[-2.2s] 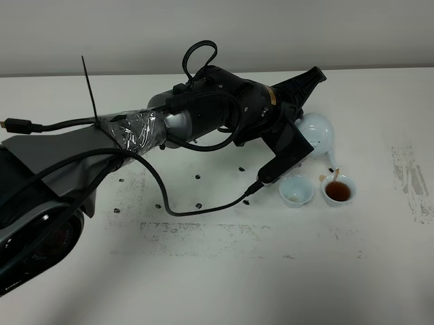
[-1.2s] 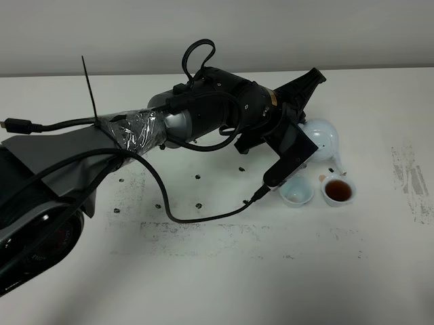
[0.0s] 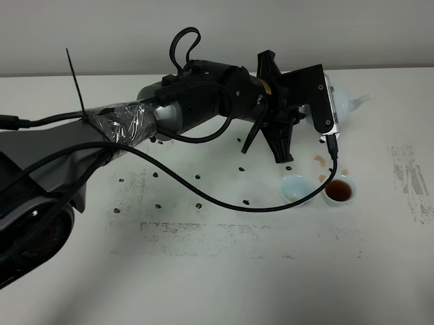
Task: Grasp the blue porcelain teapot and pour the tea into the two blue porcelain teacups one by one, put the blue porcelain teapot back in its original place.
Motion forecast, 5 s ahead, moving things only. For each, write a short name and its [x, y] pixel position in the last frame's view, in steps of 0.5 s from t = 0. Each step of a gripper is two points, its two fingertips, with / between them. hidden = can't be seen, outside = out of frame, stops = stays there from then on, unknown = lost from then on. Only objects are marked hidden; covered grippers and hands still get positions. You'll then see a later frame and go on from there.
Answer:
pale blue porcelain teapot: [329, 108] [318, 140] [316, 146] [300, 123] [261, 125] [252, 141] [262, 147] [266, 155] [267, 155] [267, 153] [264, 149]
black robot gripper: [302, 112]/[304, 120] [293, 142]/[294, 150] [291, 147]/[292, 155] [275, 125]/[277, 132] [236, 124]/[237, 131] [229, 132]/[227, 139] [240, 133]/[236, 140] [246, 137]/[241, 143] [247, 138]/[243, 144] [248, 135]/[244, 141] [247, 131]/[242, 136]

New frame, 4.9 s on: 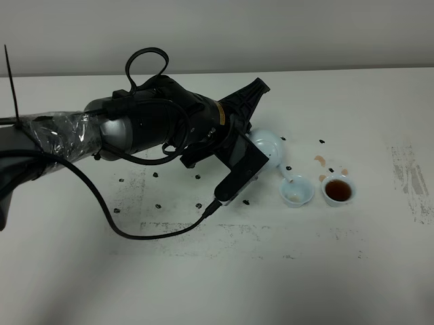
pale blue porcelain teapot: [263, 150] [266, 146] [267, 144] [268, 143] [269, 141] [272, 138] stops
black robot gripper: [247, 131]/[241, 137] [251, 127]/[246, 133] [253, 125]/[247, 130] [255, 124]/[249, 128] [256, 122]/[249, 127] [258, 119]/[252, 124] [259, 119]/[253, 124] stops

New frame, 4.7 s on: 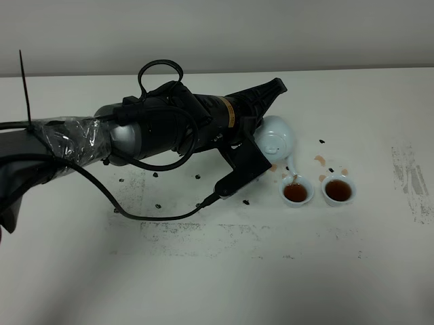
pale blue porcelain teapot: [273, 139] [276, 139] [278, 140] [251, 131] [214, 118] [177, 105] [162, 112] [155, 127] [154, 129] [150, 131] [148, 132]
black robot gripper: [260, 120]/[254, 125] [262, 120]/[256, 125] [263, 120]/[257, 126] [234, 119]/[232, 124] [197, 117]/[198, 122] [159, 116]/[165, 120] [144, 126]/[151, 130] [138, 140]/[145, 144] [137, 143]/[144, 148] [133, 147]/[140, 151] [121, 149]/[149, 158]

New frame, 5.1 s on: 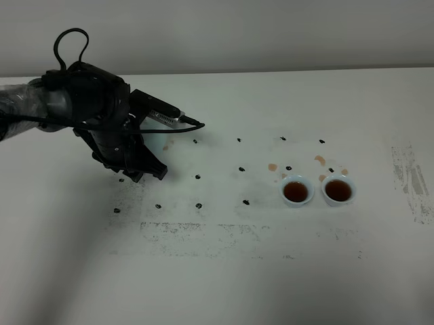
black robot gripper: [119, 149]/[151, 159] [87, 167]/[113, 175] outside outside outside outside outside outside outside outside outside

